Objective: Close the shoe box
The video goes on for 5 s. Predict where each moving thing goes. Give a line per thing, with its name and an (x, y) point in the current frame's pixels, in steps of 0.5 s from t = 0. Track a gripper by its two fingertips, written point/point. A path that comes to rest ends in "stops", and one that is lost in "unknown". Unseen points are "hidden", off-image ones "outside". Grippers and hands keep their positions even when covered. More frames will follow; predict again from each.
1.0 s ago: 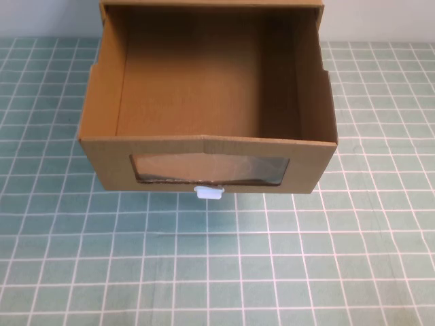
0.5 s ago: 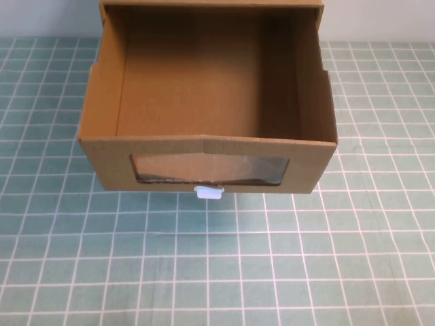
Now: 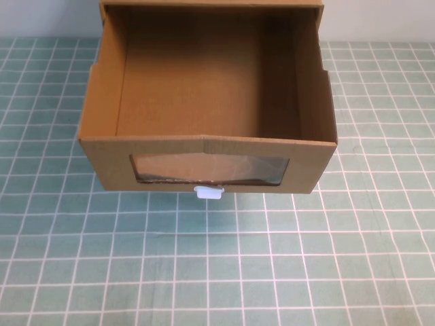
brown cardboard shoe box drawer with window: (208, 98) (208, 98) (208, 98) (208, 98) (208, 98) (209, 99) (209, 99) (209, 99) (211, 91) (212, 81) (212, 69)
right gripper: outside outside outside outside outside outside outside (334, 206)/(334, 193) (258, 164)/(257, 150) (216, 117)/(215, 103) (210, 73)/(208, 58)

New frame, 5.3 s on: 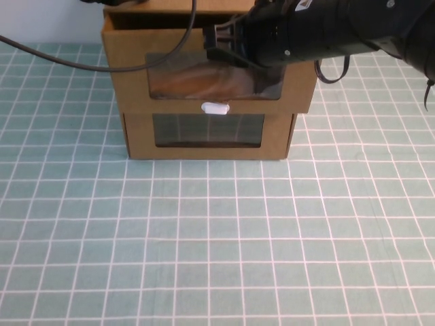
brown cardboard shoe box drawer with window: (212, 62) (213, 56) (213, 52) (212, 45) stops
right gripper: (206, 48)/(205, 32) (210, 37)/(209, 22) (216, 30)/(215, 16) (253, 42)/(252, 28) outside outside (420, 319)/(428, 313) outside outside outside outside

